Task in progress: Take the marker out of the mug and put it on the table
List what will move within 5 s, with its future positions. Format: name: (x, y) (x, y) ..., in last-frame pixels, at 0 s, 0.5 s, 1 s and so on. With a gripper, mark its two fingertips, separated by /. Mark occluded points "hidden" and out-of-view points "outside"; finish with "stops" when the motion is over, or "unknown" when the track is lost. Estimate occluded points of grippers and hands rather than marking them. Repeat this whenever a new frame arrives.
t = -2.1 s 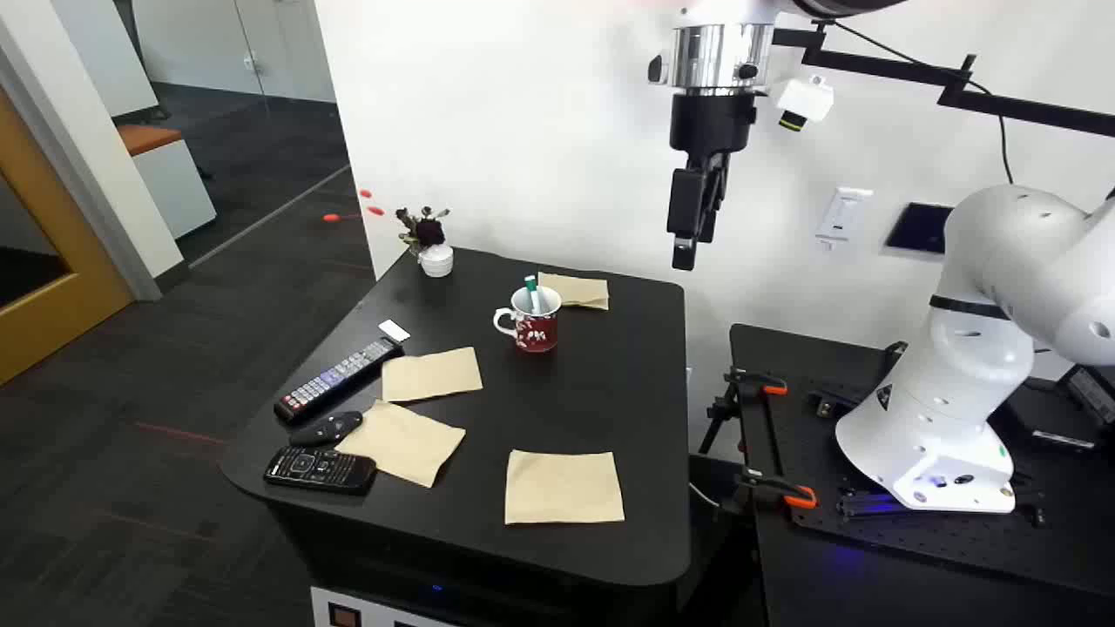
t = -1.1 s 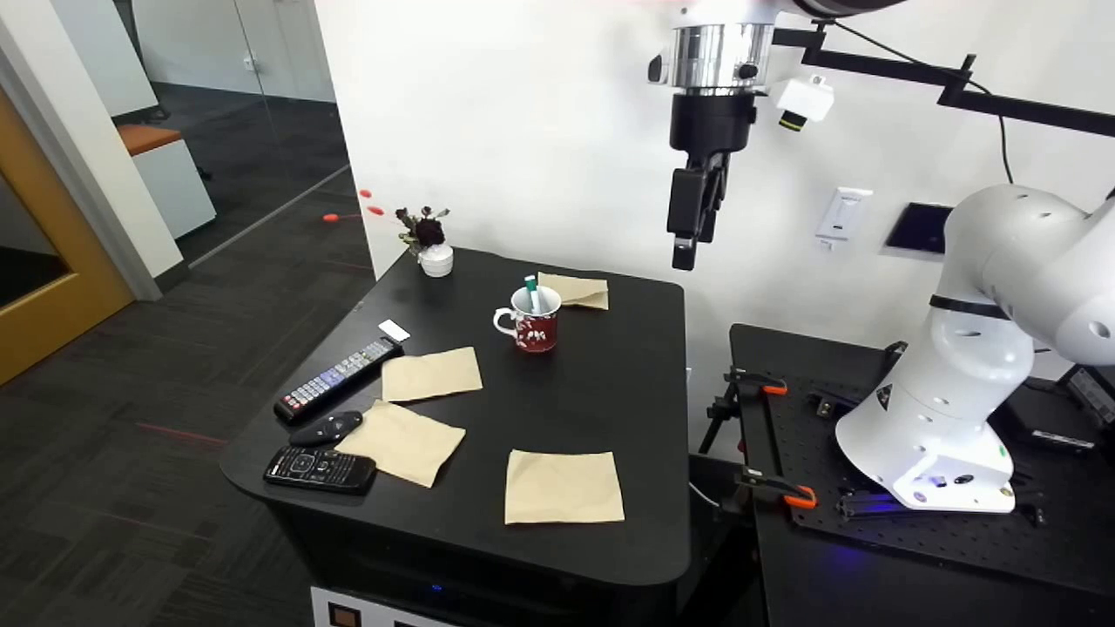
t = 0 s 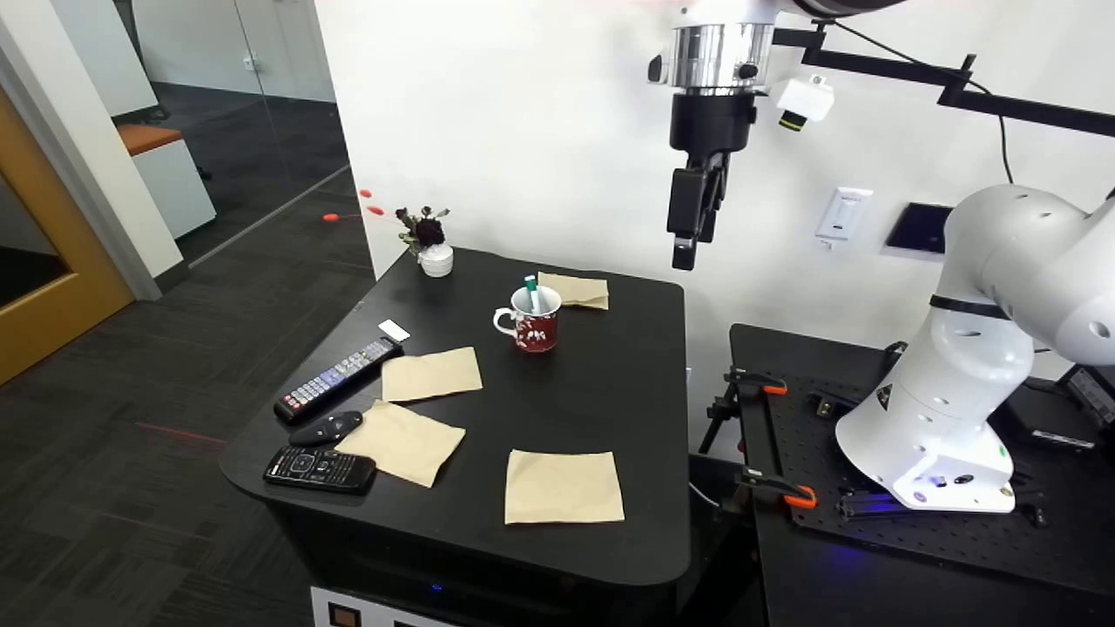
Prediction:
gripper: (699, 242)/(682, 267) (682, 238)/(661, 261) (650, 229)/(620, 249) (632, 222)/(593, 237) (609, 214)/(567, 225) (596, 213)/(556, 227) (595, 215)/(555, 229) (574, 230)/(535, 242) (560, 247)/(519, 257) (556, 263)/(515, 272) (561, 270)/(520, 279)

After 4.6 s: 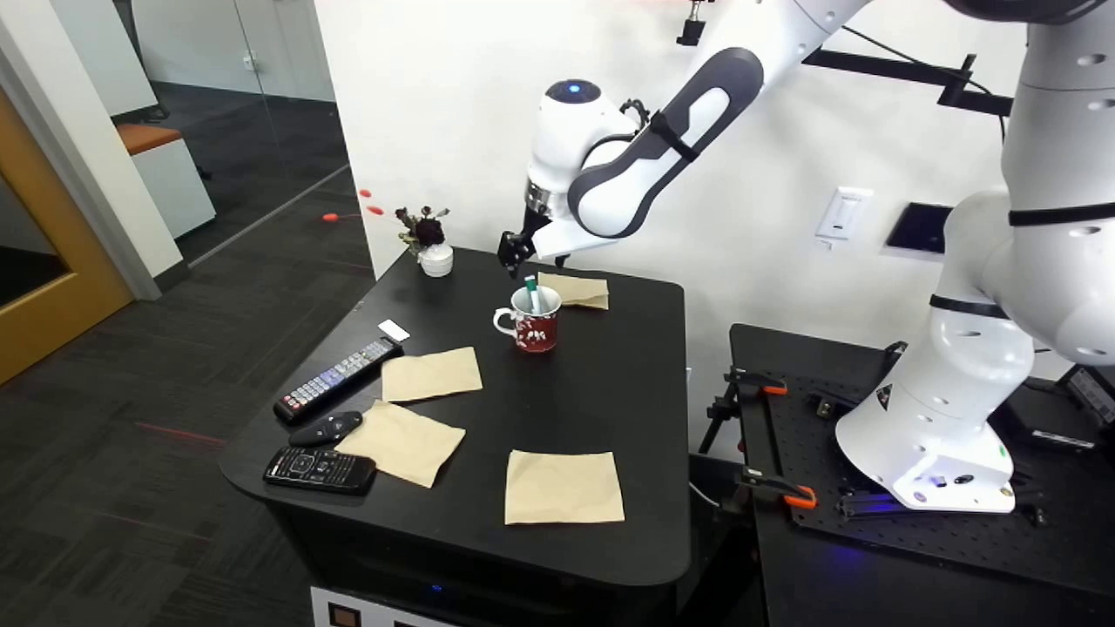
green and white marker: (535, 310) (535, 310) (535, 310) (537, 309) (539, 307) (535, 290) (534, 263) (545, 267) (561, 313) (569, 353) (568, 369)
gripper: (556, 265)/(515, 275) (562, 270)/(521, 279) (565, 273)/(524, 283) (555, 278)/(528, 284) (543, 282)/(533, 284) (539, 265)/(529, 267) (537, 227)/(526, 228) (548, 227)/(537, 229) (555, 275)/(545, 279) (554, 318)/(546, 325) (546, 340)/(541, 349)

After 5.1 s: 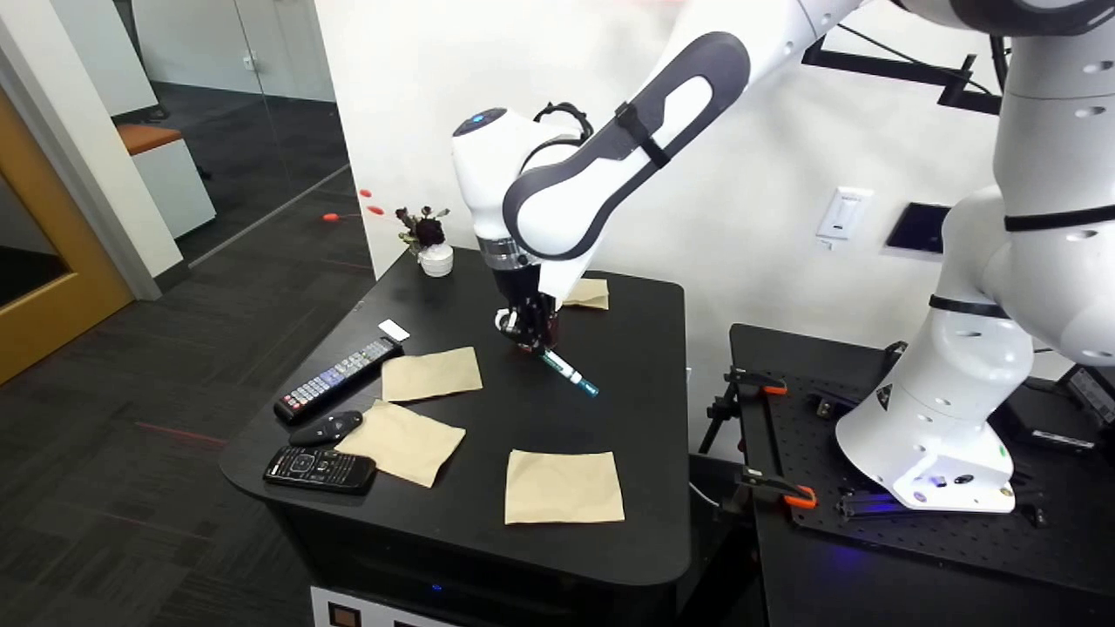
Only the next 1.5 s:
green and white marker: (568, 371) (560, 386) (554, 394) (551, 399)
gripper: (545, 343)/(539, 352) (536, 363)/(532, 372) (533, 360)/(524, 381) (532, 344)/(515, 382)

